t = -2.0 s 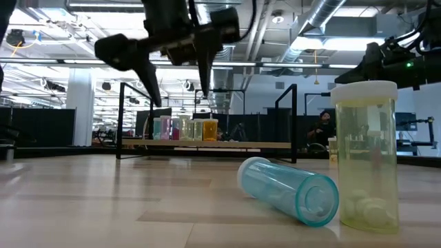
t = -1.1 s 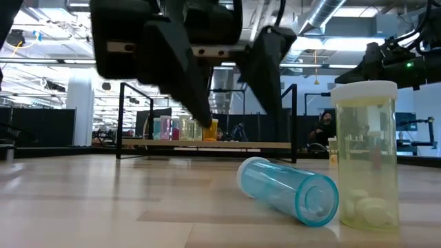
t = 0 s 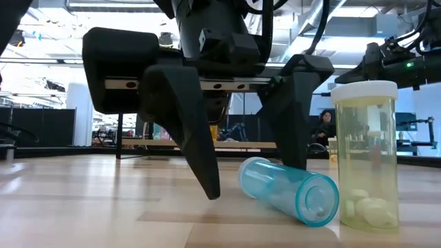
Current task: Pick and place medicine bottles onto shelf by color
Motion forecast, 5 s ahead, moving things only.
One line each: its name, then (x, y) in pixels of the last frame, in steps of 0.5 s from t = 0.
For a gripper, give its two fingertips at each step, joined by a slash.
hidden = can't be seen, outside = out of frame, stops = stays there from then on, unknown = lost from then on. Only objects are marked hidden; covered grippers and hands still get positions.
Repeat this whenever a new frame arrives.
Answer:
blue translucent medicine bottle: (288, 191) (283, 183) (277, 176) (272, 168) (253, 121) (236, 102) (222, 101) (212, 112) (206, 119) (205, 122) (204, 125)
robot's left gripper: (222, 196)/(298, 180) (247, 190)/(275, 184) (256, 184)/(278, 179) (257, 170)/(274, 165) (247, 119)/(258, 115) (233, 82)/(242, 82) (220, 95)/(228, 95) (206, 107)/(214, 107) (203, 114)/(211, 113) (200, 118)/(208, 118) (200, 120)/(207, 120)

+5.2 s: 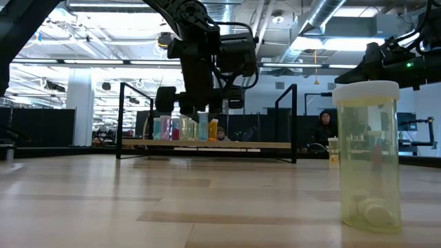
robot's left gripper: (200, 121)/(207, 120) (199, 121)/(207, 121) (198, 121)/(207, 121) (199, 123)/(208, 123) (196, 121)/(211, 120) (195, 119)/(219, 119) (201, 120)/(227, 122) (225, 128)/(257, 126) (272, 92)/(318, 57) (319, 11)/outside outside

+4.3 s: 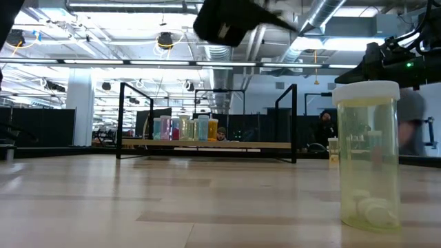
yellow bottle with white pills: (369, 156) (369, 156) (369, 156) (369, 156) (369, 156) (371, 155) (377, 152) (374, 91) (371, 31) (307, 57) (256, 82)
robot's left gripper: (304, 33)/outside (316, 10)/outside outside (401, 95)/outside (345, 126)/(384, 123) (352, 125)/(380, 122) (371, 117)/(389, 112) (377, 90)/(395, 79) (366, 22)/(376, 10) (298, 57)/(304, 53) (252, 75)/(256, 74)

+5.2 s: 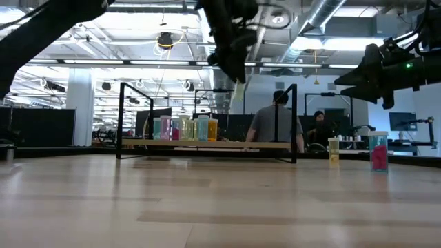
yellow bottle with white pills: (240, 89) (234, 107) (232, 115) (230, 124) (228, 131) stops
robot's left gripper: (240, 84)/(244, 83) (232, 102)/(236, 102) (241, 116)/(246, 116) (233, 125)/(238, 126) (226, 128)/(231, 128) (227, 128)/(232, 128) (230, 115)/(240, 114) (209, 72)/(217, 69) (188, 70)/(196, 66) (168, 58)/(177, 54) (138, 58)/(147, 53)

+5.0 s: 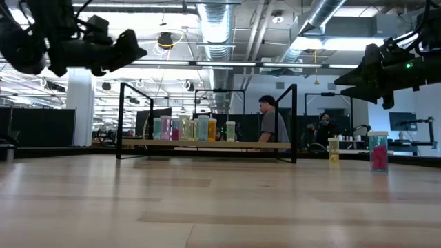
robot's left gripper: (138, 58)/(147, 53) (120, 52)/(131, 47) (111, 39)/(123, 36) (111, 52)/(122, 49) (104, 61)/(114, 58) (104, 81)/(114, 79) stops
robot's right gripper: (334, 83)/(340, 93) (334, 83)/(340, 93) (334, 83)/(340, 93) (334, 83)/(340, 93) (334, 83)/(340, 93) (334, 83)/(340, 93) (334, 83)/(340, 93) (334, 76)/(340, 88) (342, 46)/(349, 59) (323, 62)/(337, 72) (325, 89)/(344, 95)

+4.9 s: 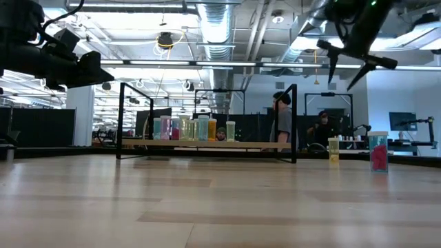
yellow bottle with yellow pills: (333, 150) (333, 150) (333, 150) (333, 150) (332, 149) (336, 139) (341, 114) (335, 92) (310, 80) (287, 93) (265, 105)
robot's right gripper: (325, 84)/(344, 91) (330, 110)/(351, 111) (323, 128)/(344, 129) (320, 144)/(340, 145) (326, 149)/(336, 149) (326, 142)/(339, 142) (335, 113)/(346, 114) (326, 91)/(339, 91) (300, 74)/(314, 74) (264, 81)/(277, 81) (253, 111)/(264, 110)

